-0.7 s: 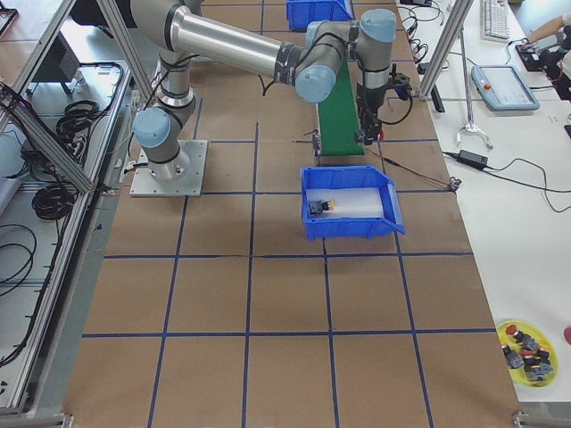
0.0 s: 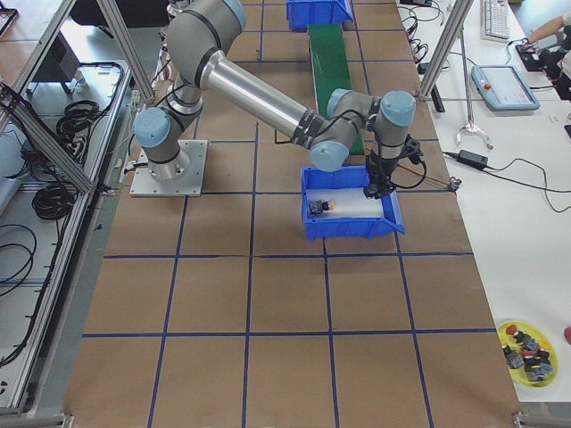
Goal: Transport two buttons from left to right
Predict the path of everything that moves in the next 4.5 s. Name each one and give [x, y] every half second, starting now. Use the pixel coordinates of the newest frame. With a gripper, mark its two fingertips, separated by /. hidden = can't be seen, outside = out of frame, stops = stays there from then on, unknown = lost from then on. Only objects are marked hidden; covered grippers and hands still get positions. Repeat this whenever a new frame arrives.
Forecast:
red-capped push button: [377, 191] [371, 196] [365, 201] [362, 205] stops
robot's right gripper: [372, 188]/[378, 198] [365, 199]/[370, 209] [360, 201]/[364, 211] [358, 201]/[361, 211] [360, 192]/[367, 212] [364, 163]/[372, 185] [345, 98]/[345, 118] [314, 64]/[313, 81] [307, 63]/[306, 80] [306, 64]/[304, 81]

